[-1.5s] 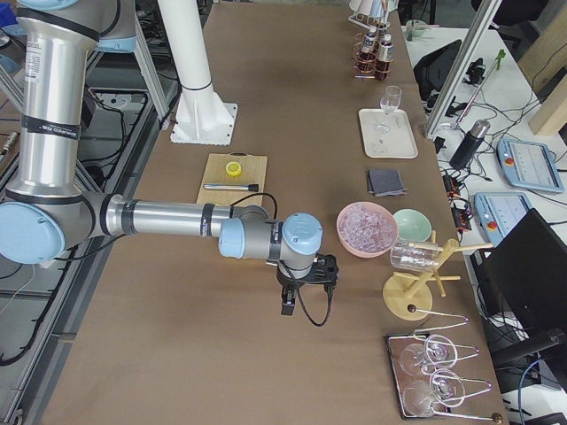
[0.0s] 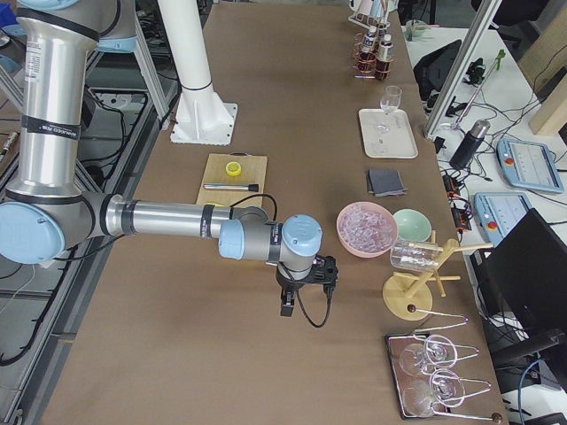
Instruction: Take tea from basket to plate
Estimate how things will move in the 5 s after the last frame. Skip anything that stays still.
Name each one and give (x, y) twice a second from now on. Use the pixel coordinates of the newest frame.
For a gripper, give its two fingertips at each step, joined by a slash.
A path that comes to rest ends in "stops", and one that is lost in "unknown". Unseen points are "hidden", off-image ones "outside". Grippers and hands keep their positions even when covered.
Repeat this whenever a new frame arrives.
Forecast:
copper wire basket: (373, 50) (373, 50) (373, 50) (373, 50) (373, 50) (372, 48) (363, 41) (352, 41) (333, 61) (315, 81) (297, 98)
tea bottle with white cap: (384, 58) (384, 58) (384, 58) (384, 58) (384, 58) (383, 56) (375, 49) (364, 49) (346, 71) (329, 92) (311, 110)
tea bottle with white cap: (367, 50) (367, 50) (367, 50) (367, 50) (367, 49) (366, 47) (356, 39) (343, 39) (324, 59) (306, 80) (288, 96)
tea bottle with white cap: (378, 42) (378, 42) (378, 42) (378, 42) (379, 42) (378, 40) (370, 33) (359, 33) (342, 52) (324, 72) (308, 87)
right gripper: outside outside outside outside outside outside outside outside outside (311, 37)/(316, 37) (302, 48)/(307, 48)

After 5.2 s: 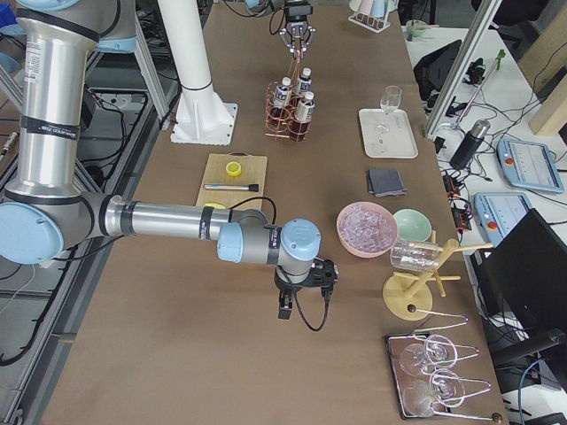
tea bottle with white cap: (302, 118) (303, 120) (304, 121) (304, 121) (304, 121) (304, 121) (304, 121) (304, 121) (309, 120) (327, 113) (346, 106)
left gripper: (283, 319)/(285, 297) (300, 275)/(302, 256) (315, 229)/(317, 212) (316, 179)/(320, 164) (309, 149)/(314, 134) (303, 118)/(309, 105) (302, 106)/(308, 94) (305, 104)/(310, 94) (312, 100)/(315, 93) (331, 93)/(334, 87) (350, 86)/(353, 80)

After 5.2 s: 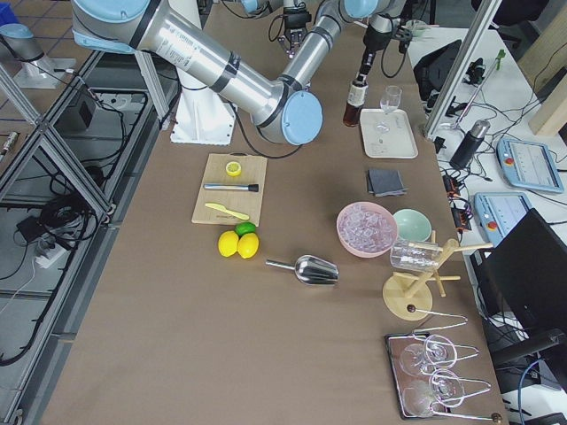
copper wire basket: (291, 105) (299, 95) (306, 86) (315, 74) (327, 60) (339, 45) (351, 36) (365, 34) (375, 35) stops
tea bottle with white cap: (354, 103) (368, 111) (381, 120) (390, 126) stops
tea bottle with white cap: hidden hidden hidden (306, 71) (319, 56) (331, 41) (344, 31) (358, 32) (368, 34) stops
tea bottle with white cap: hidden hidden hidden (324, 63) (335, 49) (347, 35) (359, 26) (372, 28) (382, 30) stops
left gripper: (359, 83)/(362, 77) (372, 92)/(375, 86) (385, 100)/(387, 94) (393, 108)/(395, 101) (389, 112)/(391, 103) (384, 116)/(388, 106) (371, 140)/(375, 128) (341, 199)/(348, 187) (310, 260)/(315, 244) (283, 315)/(284, 294) (282, 322)/(284, 301)
right gripper: (294, 59)/(299, 59) (300, 46)/(305, 46) (305, 32)/(311, 32) (309, 23)/(315, 23) outside outside outside outside outside outside outside

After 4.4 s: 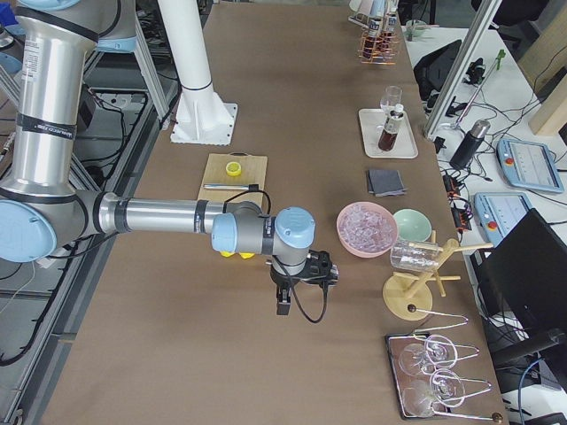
left gripper: (283, 314)/(283, 293) (282, 321)/(284, 300) (282, 328)/(285, 306) (282, 329)/(286, 307) (283, 328)/(286, 306) (283, 327)/(287, 306) (280, 331)/(283, 309) (278, 331)/(281, 309) (276, 327)/(279, 305) stops

